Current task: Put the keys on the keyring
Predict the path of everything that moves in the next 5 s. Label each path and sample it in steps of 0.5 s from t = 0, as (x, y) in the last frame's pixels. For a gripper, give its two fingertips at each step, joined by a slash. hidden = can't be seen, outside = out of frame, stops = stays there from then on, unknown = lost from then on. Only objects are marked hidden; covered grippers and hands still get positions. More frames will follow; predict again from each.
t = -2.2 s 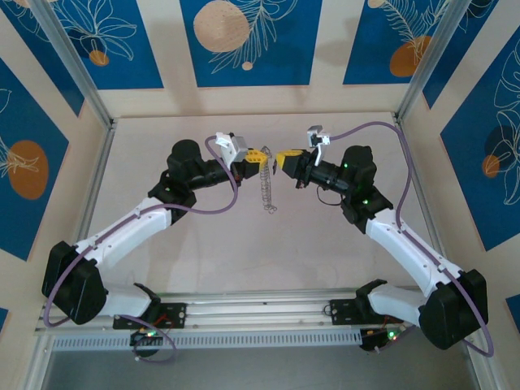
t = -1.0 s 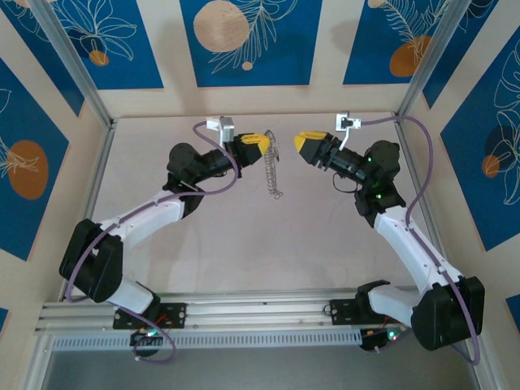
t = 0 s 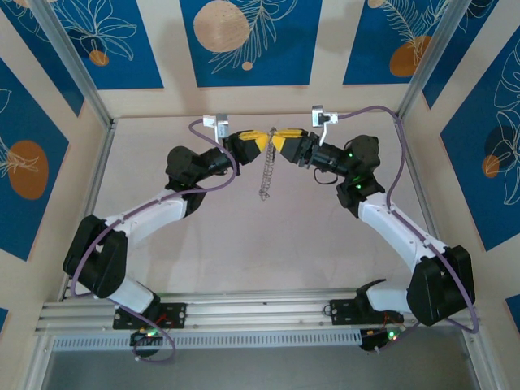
large metal keyring with small rings: (268, 164) (267, 166) (267, 168) (268, 171) (268, 174) (267, 177) (265, 179) (265, 176) (267, 172) (269, 168) (268, 165)
black-headed key: (273, 151) (271, 151) (271, 152) (271, 157) (270, 161) (269, 165) (269, 166) (270, 163) (271, 158) (272, 153) (273, 151)
robot's left gripper: (266, 135)/(266, 135) (266, 135)/(266, 135) (252, 125)/(255, 133) (252, 127)/(258, 141) (258, 141)/(260, 152) (260, 147)/(261, 157) (264, 150)/(264, 157) (267, 153)/(267, 154) (269, 144)/(269, 144) stops
robot's right gripper: (273, 138)/(275, 134) (271, 138)/(271, 138) (277, 138)/(277, 138) (279, 135)/(279, 134) (270, 153)/(271, 152) (267, 156)/(267, 156) (266, 156)/(266, 156) (267, 155)/(268, 151) (279, 158)/(282, 152) (276, 146)/(281, 139) (272, 136)/(276, 132)

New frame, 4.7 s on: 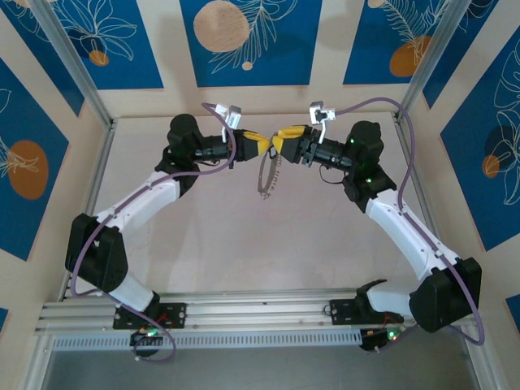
robot's left gripper: (269, 143)/(269, 143) (269, 143)/(269, 143) (267, 140)/(267, 140) (267, 139)/(267, 139) (267, 138)/(267, 138) (266, 138)/(266, 138) (265, 136)/(266, 136) (265, 135)/(265, 135) stops
robot's right gripper: (274, 139)/(279, 132) (274, 136)/(274, 136) (278, 145)/(279, 144) (281, 148)/(287, 141) (272, 148)/(275, 146) (272, 152)/(272, 151) (266, 161)/(267, 160) (282, 159)/(287, 154) (277, 139)/(282, 135) (274, 130)/(276, 127) (270, 130)/(271, 127)

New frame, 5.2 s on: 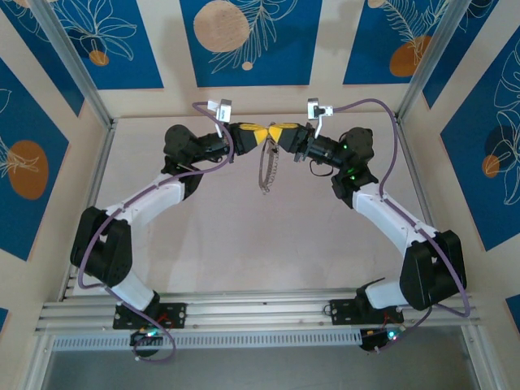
large metal keyring with small rings: (269, 158) (274, 164) (277, 167) (271, 173) (267, 180) (266, 177) (273, 174) (274, 170) (265, 168) (256, 165) (251, 161)
black-headed key: (273, 145) (279, 146) (283, 151) (278, 159) (274, 162) (272, 163) (278, 161) (279, 157) (279, 156) (274, 157) (265, 158)
robot's left gripper: (267, 132)/(267, 132) (265, 132)/(266, 137) (259, 133)/(261, 143) (261, 141)/(261, 148) (263, 147)/(264, 154) (267, 150)/(267, 155) (269, 150)/(269, 151) (272, 147)/(272, 147) (272, 144)/(272, 144) (272, 142)/(272, 142) (270, 139)/(270, 139)
robot's right gripper: (270, 129)/(270, 128) (275, 133)/(275, 133) (284, 134)/(284, 134) (274, 145)/(274, 145) (268, 148)/(269, 148) (267, 149)/(267, 149) (268, 147)/(269, 144) (283, 150)/(285, 144) (280, 146)/(282, 142) (280, 144)/(280, 144) (266, 148)/(266, 148)

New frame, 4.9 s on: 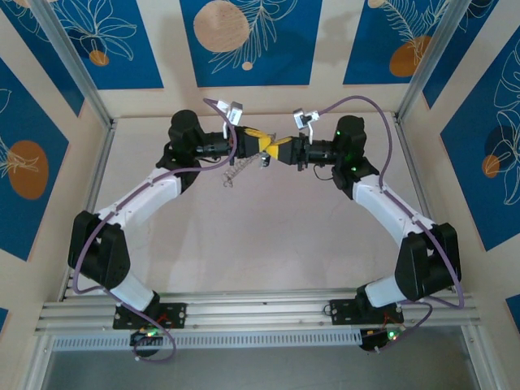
large metal keyring with small rings: (249, 161) (258, 162) (267, 163) (271, 161) (272, 160) (271, 161) (273, 161) (272, 161) (268, 160) (277, 163) (274, 172)
black-headed key: (265, 159) (266, 153) (268, 148) (270, 147) (271, 147) (271, 148) (272, 148) (273, 149) (273, 149) (279, 150) (278, 159)
robot's left gripper: (271, 140)/(271, 140) (271, 140)/(271, 140) (265, 131)/(265, 131) (268, 130)/(268, 131) (269, 131)/(269, 131) (269, 132)/(269, 132) (270, 132)/(270, 132) (270, 132)/(270, 132) (270, 132)/(270, 132) (263, 130)/(265, 136) (260, 136)/(261, 144)
robot's right gripper: (267, 149)/(267, 149) (270, 154)/(272, 150) (284, 144)/(287, 139) (274, 133)/(277, 130) (272, 129)/(274, 126) (282, 129)/(286, 126) (279, 132)/(282, 128) (274, 133)/(276, 130) (272, 131)/(272, 131) (280, 134)/(280, 133) (277, 143)/(277, 143)

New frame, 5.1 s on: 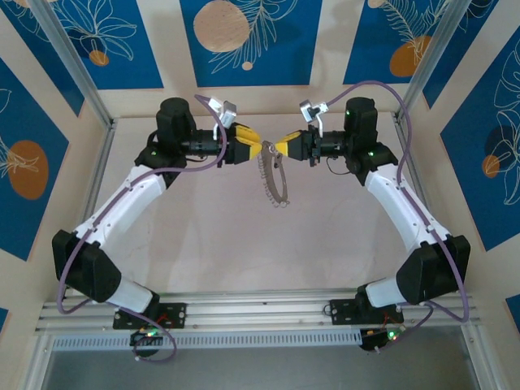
large metal keyring with small rings: (273, 174) (266, 180) (266, 179) (267, 177) (267, 175) (267, 172) (261, 168) (245, 163) (266, 162) (272, 163) (273, 162)
black-headed key: (277, 161) (274, 166) (271, 167) (272, 165) (273, 162) (271, 158) (270, 155) (269, 152) (272, 153) stops
robot's left gripper: (259, 139)/(260, 147) (262, 150)/(262, 156) (265, 154)/(265, 159) (267, 156)/(267, 156) (269, 149)/(269, 149) (268, 143)/(268, 143) stops
robot's right gripper: (276, 146)/(276, 146) (271, 154)/(271, 153) (268, 154)/(268, 153) (267, 154)/(267, 152) (279, 157)/(281, 150) (273, 159)/(276, 151) (263, 158)/(263, 158) (255, 163)/(255, 163) (263, 161)/(264, 161) stops

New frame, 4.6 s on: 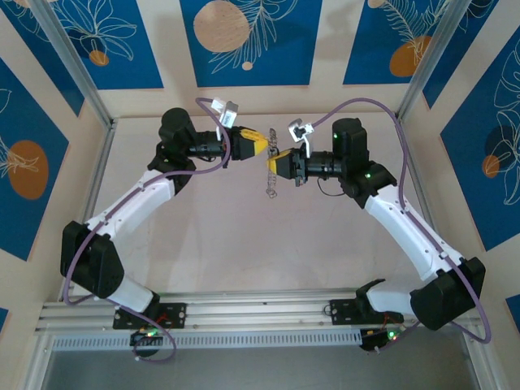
large metal keyring with small rings: (272, 163) (273, 162) (278, 166) (269, 182) (260, 177) (262, 177) (275, 177) (272, 177) (265, 176) stops
robot's left gripper: (268, 143)/(268, 143) (268, 146)/(268, 146) (267, 150)/(267, 150) (269, 153)/(269, 153) stops
robot's right gripper: (268, 162)/(268, 162) (267, 164)/(267, 163) (276, 164)/(276, 164) (277, 161)/(278, 161) (279, 160)/(279, 160) (279, 160)/(280, 160) (275, 162)/(276, 162) (277, 158)/(277, 157) (272, 161)/(273, 160) (278, 158)/(279, 158) (273, 161)/(273, 161)

